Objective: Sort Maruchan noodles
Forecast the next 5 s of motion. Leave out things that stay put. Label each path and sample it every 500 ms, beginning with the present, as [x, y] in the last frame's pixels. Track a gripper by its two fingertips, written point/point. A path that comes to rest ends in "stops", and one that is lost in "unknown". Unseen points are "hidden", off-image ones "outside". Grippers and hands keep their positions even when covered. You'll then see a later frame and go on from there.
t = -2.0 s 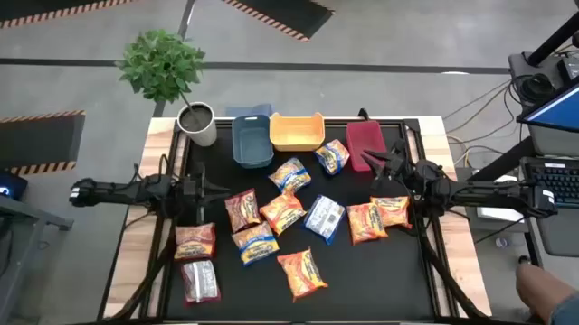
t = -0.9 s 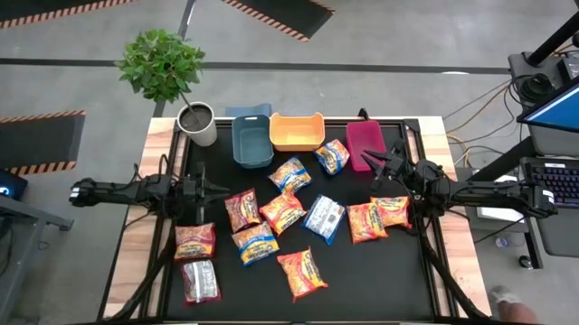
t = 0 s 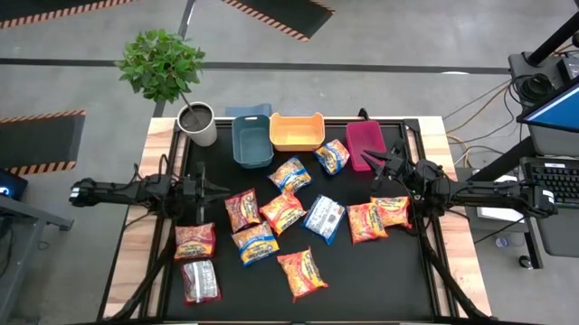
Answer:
left gripper: [231, 190]/[231, 193] [231, 190]/[231, 193] [231, 190]/[231, 193] [231, 190]/[231, 193] [228, 185]/[228, 189] [208, 170]/[208, 174] [198, 160]/[200, 163] [214, 165]/[215, 169] [256, 187]/[256, 190] [263, 208]/[261, 211] [252, 218]/[247, 229]
right gripper: [364, 150]/[361, 154] [364, 150]/[361, 154] [364, 150]/[361, 154] [364, 150]/[361, 154] [363, 150]/[361, 154] [361, 151]/[360, 156] [350, 150]/[350, 154] [340, 149]/[340, 152] [333, 138]/[332, 142] [332, 145]/[330, 149] [330, 149]/[329, 153]

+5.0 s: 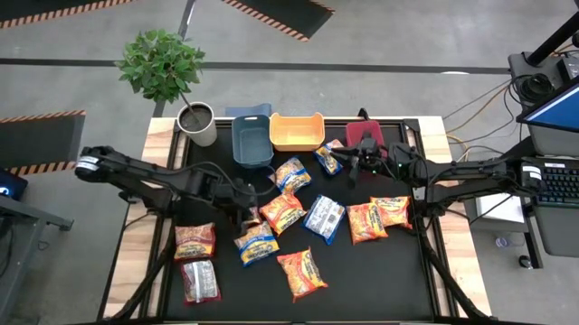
dark red noodle packet: [245, 215] [245, 210] [245, 210] [245, 210] [245, 210] [245, 210] [245, 211] [246, 213] [253, 197] [259, 156] [257, 129]
left gripper: [252, 218]/[247, 229] [252, 201]/[243, 224] [251, 195]/[241, 222] [250, 193]/[240, 222] [247, 194]/[240, 222] [246, 198]/[241, 222] [247, 206]/[244, 221] [248, 210]/[245, 220] [253, 193]/[251, 201] [261, 151]/[259, 160] [258, 127]/[255, 134]

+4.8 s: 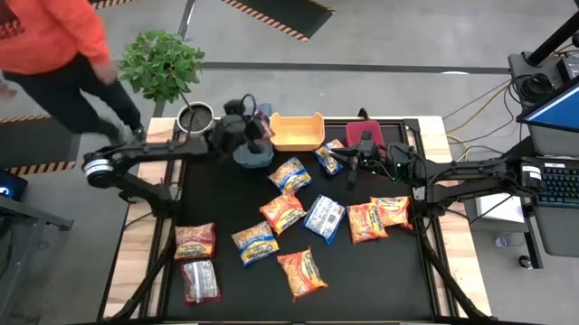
dark red noodle packet: [259, 128] [254, 129] [254, 131] [253, 137] stops
left gripper: [261, 125]/[259, 134] [255, 128]/[251, 134] [256, 131]/[249, 134] [261, 134]/[245, 137] [267, 141]/[255, 154] [269, 154]/[265, 176] [271, 169]/[267, 196] [274, 179]/[270, 205] [280, 179]/[277, 200] [281, 181]/[276, 202] [281, 183]/[275, 206]
right gripper: [329, 150]/[328, 153] [329, 150]/[328, 153] [329, 150]/[328, 153] [329, 150]/[328, 153] [329, 150]/[328, 154] [323, 158]/[323, 162] [313, 171]/[313, 175] [303, 177]/[305, 185] [293, 172]/[299, 188] [289, 169]/[298, 187] [287, 166]/[299, 186]

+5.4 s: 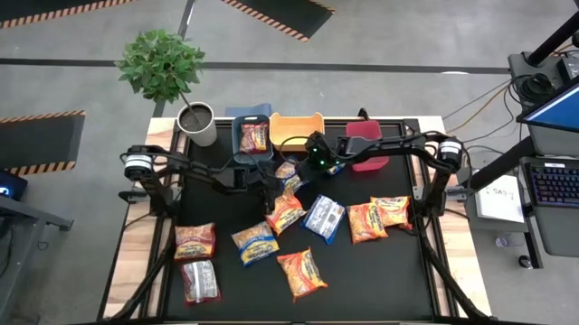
blue noodle packet: [289, 177] [288, 178] [287, 179] [286, 181] [287, 186] [288, 192] [315, 168] [341, 145] [363, 126] [361, 129] [360, 133]
orange noodle packet: [284, 212] [284, 212] [285, 213] [285, 213] [287, 219] [289, 225] stops
left gripper: [280, 185]/[273, 209] [281, 186]/[273, 210] [281, 186]/[273, 211] [281, 187]/[272, 211] [276, 189]/[266, 204] [271, 190]/[259, 198] [271, 190]/[263, 196] [272, 190]/[268, 194] [272, 190]/[271, 193] stops
right gripper: [286, 163]/[299, 184] [286, 168]/[299, 186] [285, 172]/[298, 188] [285, 176]/[298, 190] [288, 181]/[298, 191] [291, 186]/[298, 192] [317, 164]/[322, 170] [342, 141]/[347, 147] [362, 124]/[366, 130] [360, 127]/[364, 133] [359, 130]/[362, 135]

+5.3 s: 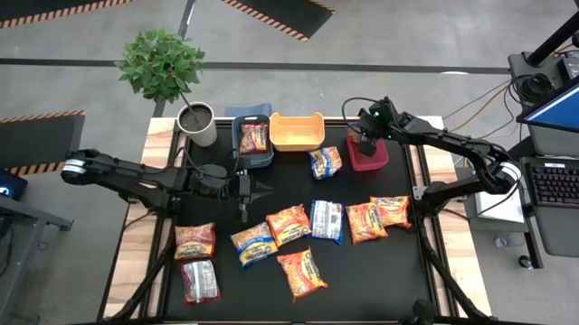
blue noodle packet: [325, 162] [325, 162] [325, 162] [325, 162] [325, 162] [325, 162] [325, 162] [325, 162] [325, 162] [319, 169] [312, 178]
left gripper: [273, 189]/[272, 192] [273, 189]/[272, 192] [273, 189]/[272, 192] [273, 188]/[272, 192] [274, 188]/[274, 191] [277, 189]/[276, 193] [281, 193]/[281, 197] stops
right gripper: [357, 132]/[361, 137] [357, 132]/[361, 137] [357, 132]/[361, 137] [357, 132]/[361, 137] [356, 127]/[362, 140] [357, 125]/[367, 145] [352, 134]/[360, 154] [350, 135]/[359, 154] [337, 151]/[340, 166] [320, 166]/[324, 181] [309, 172]/[314, 192]

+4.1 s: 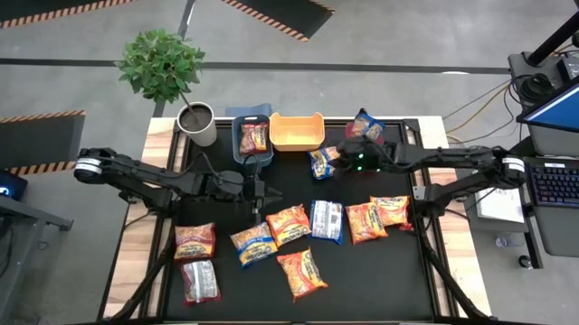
blue noodle packet: [325, 162] [318, 171] [310, 180] [308, 184] [308, 183] [308, 183] [308, 183] [307, 182] [306, 181] [303, 181] [301, 180]
left gripper: [283, 194]/[282, 199] [284, 194]/[283, 199] [284, 194]/[283, 199] [287, 195]/[286, 199] [294, 195]/[293, 199] [299, 194]/[298, 198] stops
right gripper: [328, 161]/[332, 172] [318, 167]/[322, 183] [307, 173]/[312, 194] [308, 174]/[312, 197] [316, 168]/[318, 193] [318, 166]/[319, 191] [316, 168]/[316, 194] [315, 169]/[313, 196] [311, 172]/[308, 196] [304, 180]/[304, 194] [303, 184]/[303, 192]

